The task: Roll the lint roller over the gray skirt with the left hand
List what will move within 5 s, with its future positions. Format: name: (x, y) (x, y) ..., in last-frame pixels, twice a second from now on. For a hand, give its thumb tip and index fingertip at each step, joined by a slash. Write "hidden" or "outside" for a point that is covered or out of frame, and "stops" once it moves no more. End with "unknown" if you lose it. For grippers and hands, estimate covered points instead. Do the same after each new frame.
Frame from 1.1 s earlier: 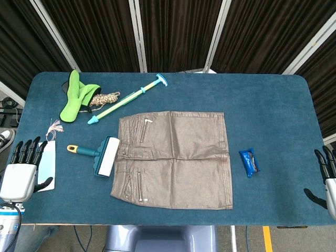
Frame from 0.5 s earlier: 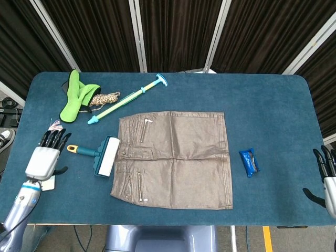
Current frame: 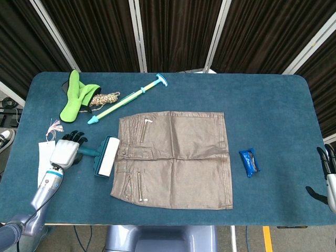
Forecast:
teal lint roller: (100, 155) (100, 155) (101, 155) (103, 154) (111, 151) (125, 147) (133, 145) (152, 154) (171, 167) (166, 162) (139, 147)
left robot hand: (80, 157)/(87, 140) (88, 159)/(94, 143) (93, 159)/(99, 145) (96, 159)/(102, 144) (104, 155)/(111, 140) (120, 152)/(128, 137) (130, 151)/(138, 136) (150, 160)/(158, 146) (171, 173)/(179, 161) (167, 169)/(174, 157) (140, 153)/(148, 141)
right robot hand: (307, 187)/(318, 148) (307, 187)/(318, 148) (308, 187)/(319, 148) (307, 187)/(319, 148) (308, 186)/(320, 147) (310, 185)/(324, 146) (313, 184)/(328, 145) (314, 184)/(331, 144) (318, 185)/(335, 145) stops

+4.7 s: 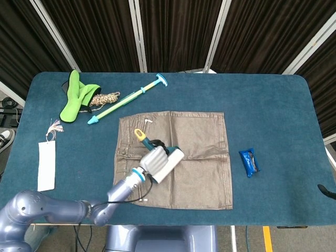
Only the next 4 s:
teal lint roller: (160, 156) (125, 141) (137, 146) (154, 155) (163, 161) (151, 154) (125, 142) (105, 139) (98, 143)
left robot hand: (161, 163)/(169, 152) (127, 146)/(134, 134) (139, 153)/(146, 141) (155, 163)/(162, 152) (163, 169)/(172, 159) (151, 161)/(159, 150) (126, 149)/(133, 137) (104, 146)/(110, 133) (97, 149)/(103, 130)
right robot hand: (318, 185)/(335, 146) (316, 185)/(335, 146) (316, 185)/(335, 146) (317, 186)/(335, 146) (318, 186)/(335, 146) (318, 186)/(335, 146) (316, 186)/(335, 147) (314, 187)/(332, 147) (312, 188)/(327, 148)

